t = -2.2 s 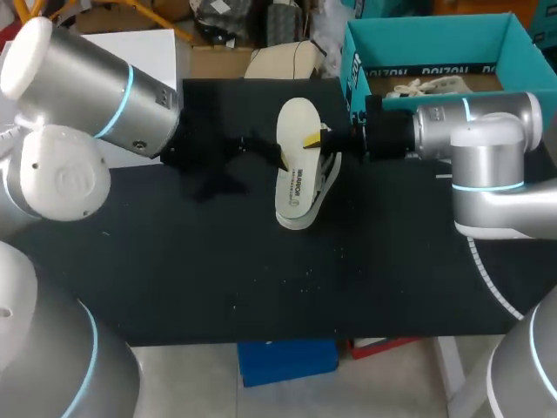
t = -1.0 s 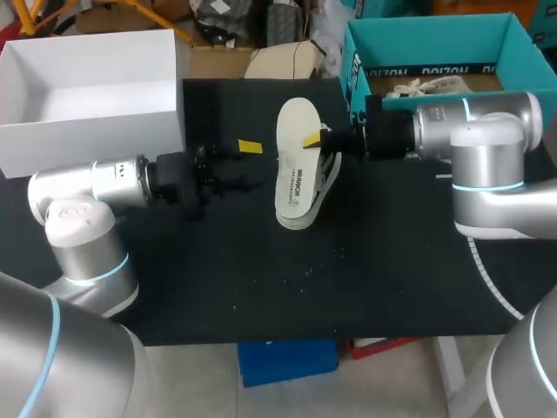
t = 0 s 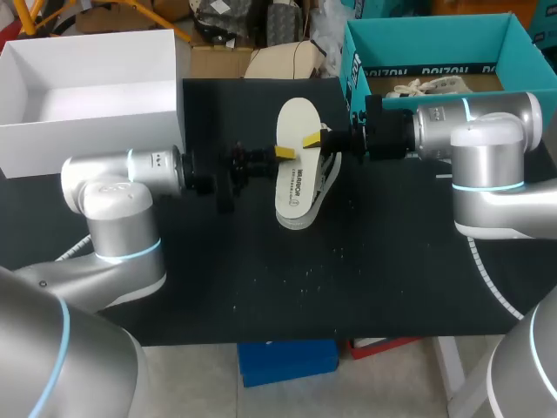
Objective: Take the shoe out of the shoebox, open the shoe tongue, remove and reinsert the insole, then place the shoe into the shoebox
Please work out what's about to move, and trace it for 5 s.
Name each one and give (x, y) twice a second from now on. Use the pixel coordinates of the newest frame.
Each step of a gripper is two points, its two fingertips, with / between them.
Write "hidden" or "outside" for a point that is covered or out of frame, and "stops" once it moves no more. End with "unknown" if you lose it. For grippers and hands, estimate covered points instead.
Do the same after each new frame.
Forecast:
white insole: (297, 158) (300, 158) (288, 177) (275, 194) (272, 198) (274, 215) (259, 223) (273, 206) (285, 198) (295, 189) (298, 186)
robot's left gripper: (294, 157)/(294, 165) (300, 159)/(300, 161) (291, 174)/(290, 176) (274, 199)/(273, 201) (274, 199)/(273, 200) (275, 212)/(274, 214) (262, 225)/(260, 227) (272, 206)/(271, 207) (285, 197)/(283, 198) (296, 190)/(294, 191) (307, 181)/(294, 188)
robot's right gripper: (302, 144)/(302, 145) (303, 144)/(303, 145) (311, 134)/(322, 151) (320, 132)/(344, 152) (323, 147)/(351, 156) (339, 178)/(370, 170) stops

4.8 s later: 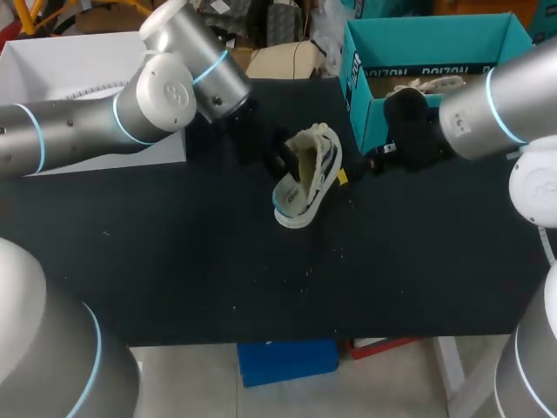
white insole: (298, 185) (298, 186) (299, 185) (301, 183) (302, 180) (304, 178) (308, 177) (306, 179) stops
robot's left gripper: (301, 181)/(297, 183) (302, 184)/(284, 193) (283, 209)/(279, 211) (286, 195)/(284, 197) (290, 191)/(287, 193) (296, 188)/(294, 190) (304, 199)/(301, 201) (309, 207)/(292, 212) (284, 185)/(284, 185) (284, 198)/(284, 198) (292, 208)/(292, 208)

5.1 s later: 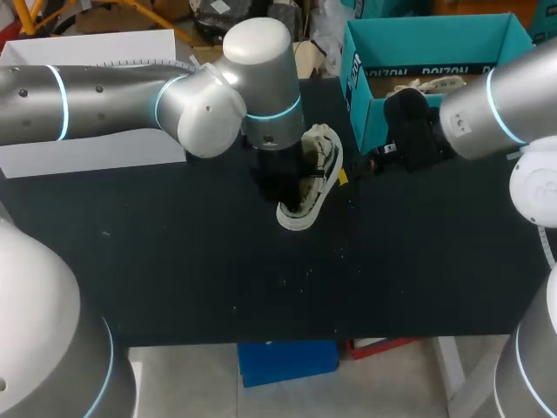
robot's left gripper: (294, 209)/(294, 209) (300, 191)/(300, 191) (275, 126)/(275, 126) (299, 120)/(299, 120) (299, 161)/(299, 161) (294, 148)/(294, 148) (306, 125)/(306, 125) (316, 150)/(316, 150) (305, 168)/(305, 168) (289, 144)/(289, 144) (280, 140)/(261, 148)

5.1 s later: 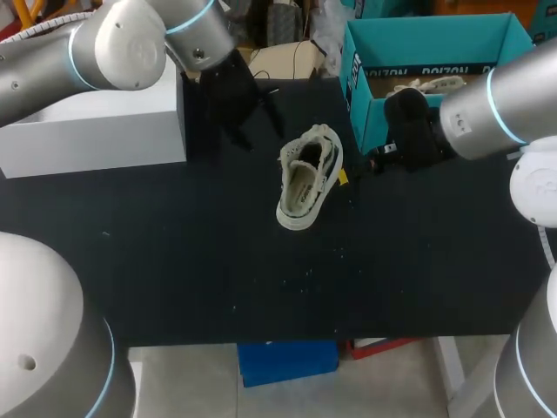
robot's left gripper: (283, 140)/(258, 149) (284, 131)/(246, 154) (263, 118)/(234, 152) (233, 118)/(218, 153) (219, 123)/(210, 154) stops
robot's right gripper: (340, 178)/(372, 170) (340, 178)/(372, 170) (340, 178)/(372, 170) (340, 178)/(372, 170) (340, 178)/(372, 170) (340, 178)/(372, 170) (340, 178)/(372, 170) (335, 175)/(371, 175) (314, 159)/(356, 161) (317, 159)/(348, 158) (320, 166)/(338, 168)

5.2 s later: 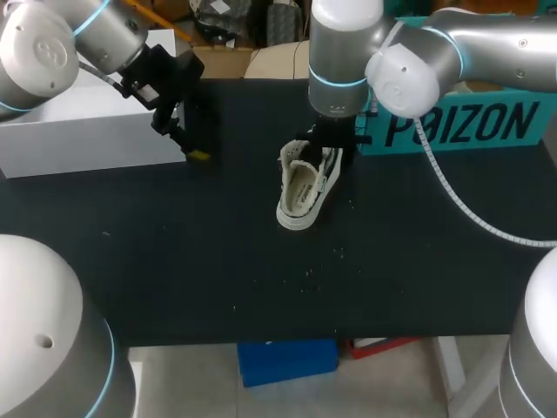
white insole: (305, 182) (304, 182) (302, 181) (302, 173) (332, 150) hidden hidden hidden hidden hidden hidden
black and white sneaker: (310, 177) (309, 177) (305, 176) (302, 167) (337, 130) (376, 87) (392, 75) (440, 44) (442, 17) (439, 25) (436, 32)
robot's right gripper: (321, 170)/(339, 171) (317, 177)/(331, 179) (326, 180)/(327, 180) (319, 171)/(320, 171) (356, 124)/(356, 123) (387, 72)/(387, 72) (389, 67)/(390, 67) (433, 28)/(433, 28) (440, 3)/(440, 2) (434, 8)/(434, 7) (435, 22)/(435, 22)

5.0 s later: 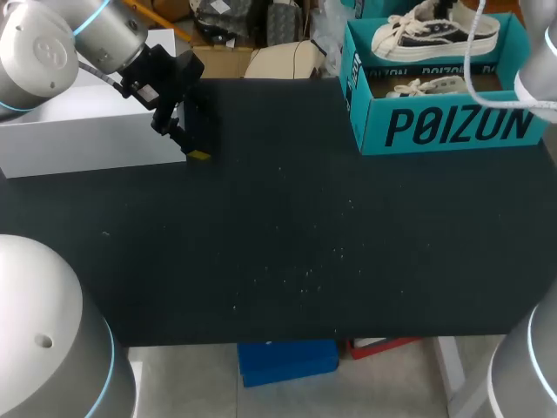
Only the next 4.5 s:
black and white sneaker: (436, 32) (435, 48) (432, 62) (428, 66) stops
robot's right gripper: (435, 22)/(435, 22) (435, 39)/(435, 38) (430, 52)/(430, 52) (425, 58)/(424, 44) (426, 54)/(423, 31) (432, 40)/(431, 27) (435, 47)/(434, 35) (434, 50)/(434, 38) (430, 52)/(430, 48) (432, 46)/(432, 45)

